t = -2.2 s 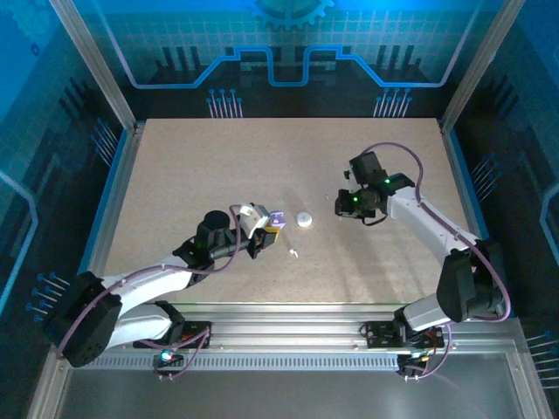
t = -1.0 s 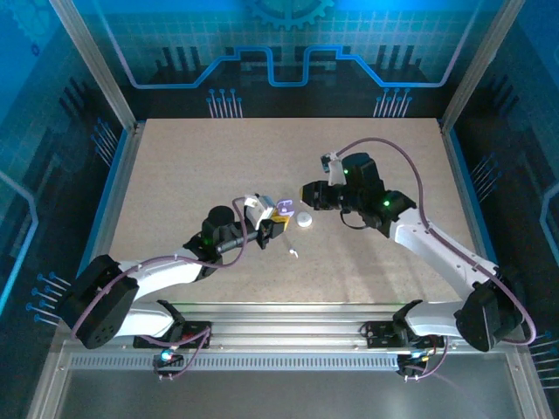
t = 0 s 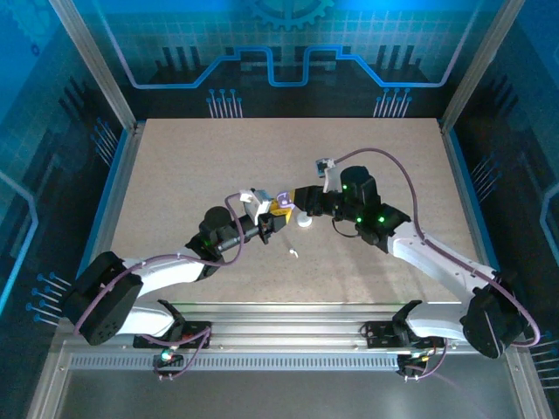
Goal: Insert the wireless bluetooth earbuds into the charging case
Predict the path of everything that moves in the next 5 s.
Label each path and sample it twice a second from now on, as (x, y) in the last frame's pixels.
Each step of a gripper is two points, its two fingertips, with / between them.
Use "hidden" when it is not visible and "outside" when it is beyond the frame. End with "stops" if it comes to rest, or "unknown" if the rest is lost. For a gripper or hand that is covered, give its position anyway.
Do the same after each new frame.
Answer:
purple charging case: (285, 201) (285, 199) (285, 200) (287, 203) (288, 207) (289, 212) (290, 214) (292, 216) stops
purple earbud: (289, 199) (288, 199) (289, 199) (291, 203) (292, 209) (294, 214) (295, 217) (295, 216) hidden hidden hidden
robot's left gripper: (286, 204)/(290, 209) (287, 203)/(290, 208) (287, 203)/(290, 207) (287, 208)/(290, 213) (287, 217)/(290, 222) (291, 219)/(292, 225) stops
robot's right gripper: (292, 194)/(294, 194) (292, 197)/(295, 197) (294, 199)/(302, 197) (314, 197)/(328, 186) (321, 228)/(333, 200) (312, 232)/(316, 204) (299, 233)/(298, 207) (299, 233)/(296, 212) (306, 231)/(304, 211) (299, 225)/(297, 208) (297, 227)/(294, 213)

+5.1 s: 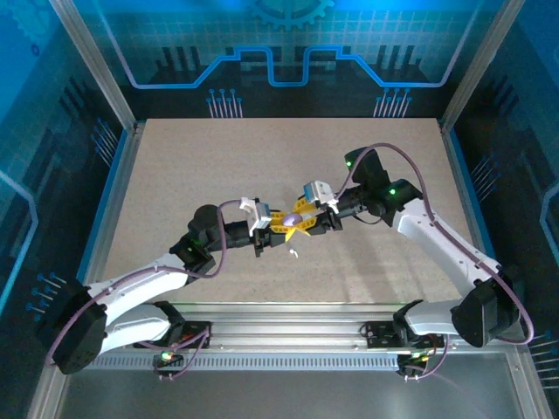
purple charging case: (293, 219) (307, 219) (322, 218) (339, 217) (356, 217) (368, 226) (374, 230) (375, 228) stops
robot's left gripper: (293, 221)/(294, 227) (291, 222)/(293, 228) (282, 208)/(293, 232) (281, 196)/(297, 218) (297, 184)/(312, 204) (305, 178)/(320, 198) (306, 178)/(321, 197) (305, 179)/(321, 198) (301, 180)/(317, 199) (299, 185)/(316, 203) (300, 188)/(318, 206)
robot's right gripper: (296, 227)/(293, 214) (295, 223)/(294, 218) (320, 221)/(320, 217) (345, 216)/(347, 213) (357, 217)/(360, 215) (369, 225)/(371, 223) (375, 228)/(377, 227) (376, 225)/(378, 224) stops

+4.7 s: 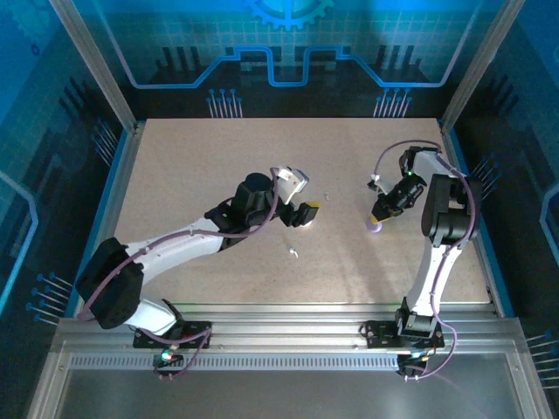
robot's left gripper: (300, 185)/(317, 204) (299, 185)/(317, 204) (293, 184)/(311, 203) (283, 188)/(303, 207) (250, 187)/(274, 199) (226, 199)/(252, 202) (212, 212)/(238, 207) (211, 216)/(237, 210) (211, 216)/(238, 210) (214, 216)/(239, 211) (242, 203)/(262, 210)
robot's right gripper: (374, 222)/(376, 221) (375, 222)/(378, 222) (377, 221)/(385, 219) (378, 212)/(389, 209) (340, 208)/(355, 201) (306, 219)/(324, 213) (296, 215)/(315, 211) (295, 220)/(314, 215) (298, 222)/(313, 218) (301, 221)/(314, 218) (305, 202)/(317, 203)

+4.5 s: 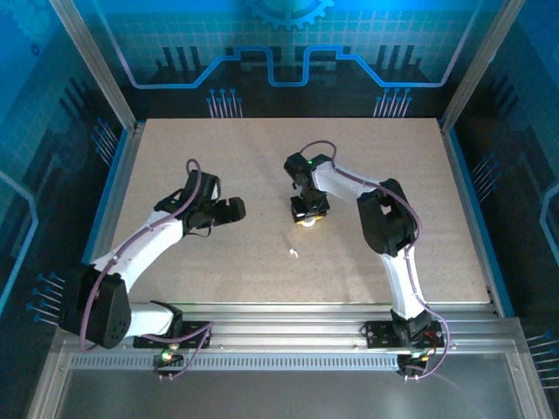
white charging case: (308, 219) (304, 208) (300, 197) (297, 196) (296, 200) (296, 201) (295, 202) (297, 204) (301, 206) (305, 209) (305, 211)
robot's left gripper: (214, 217)/(239, 211) (241, 203)/(261, 210) (270, 208)/(282, 222) (281, 202)/(294, 218) (285, 197)/(299, 213) (288, 193)/(300, 206) (293, 196)/(301, 204) (296, 198)/(301, 202) (296, 200)/(300, 205) (302, 208)/(304, 213) (303, 210)/(304, 216)
robot's right gripper: (301, 221)/(314, 218) (305, 202)/(317, 202) (298, 191)/(307, 196) (292, 187)/(299, 191) (293, 193)/(299, 198) (293, 197)/(299, 202) (294, 197)/(300, 202) (295, 197)/(307, 200) (313, 202)/(324, 188) (316, 220)/(318, 200) (313, 218)/(312, 205)

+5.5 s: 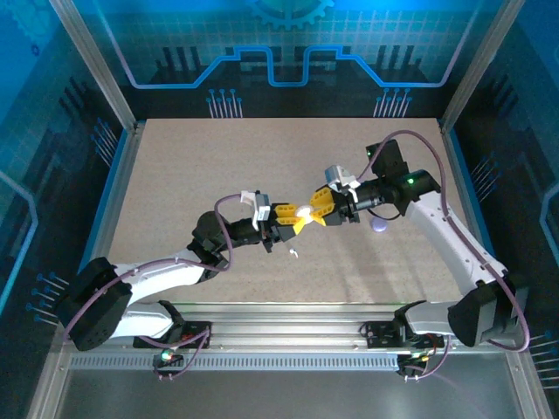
white charging case: (305, 214) (305, 215) (307, 216) (305, 224) (300, 230) (295, 232) (293, 232) (293, 231) (293, 230) (292, 228) (288, 224)
robot's left gripper: (302, 212)/(304, 218) (303, 213)/(304, 219) (296, 210)/(303, 232) (289, 220)/(294, 243) (289, 222)/(294, 243) (293, 227)/(296, 241) (294, 226)/(297, 241) (295, 231)/(297, 239) stops
robot's right gripper: (312, 216)/(310, 207) (311, 214)/(309, 209) (315, 212)/(315, 207) (310, 223)/(309, 219) (304, 231)/(303, 227) (300, 234)/(299, 230) (300, 234)/(299, 230) (299, 232)/(299, 228) (301, 236)/(299, 224) (301, 234)/(299, 222) (303, 227)/(302, 214)

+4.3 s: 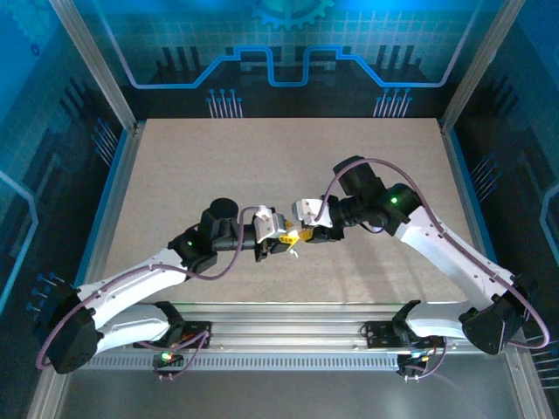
white charging case: (293, 230) (290, 226) (286, 222) (282, 218) (267, 219) (252, 221) (237, 222) (236, 222) (236, 222) (236, 222) (241, 225)
robot's left gripper: (296, 232)/(297, 238) (295, 231)/(297, 237) (296, 231)/(297, 237) (283, 221)/(285, 227) (254, 215)/(258, 220) (238, 222)/(243, 226) (237, 225)/(241, 229) (236, 225)/(241, 229) (236, 225)/(241, 229) (236, 225)/(241, 229) (240, 228)/(244, 232)
robot's right gripper: (301, 235)/(299, 222) (302, 231)/(300, 219) (304, 220)/(304, 208) (311, 211)/(313, 197) (308, 218)/(319, 210) (296, 239)/(308, 233) (291, 247)/(303, 242) (290, 252)/(300, 246) (289, 251)/(297, 247) (291, 250)/(297, 247) (292, 248)/(297, 245)

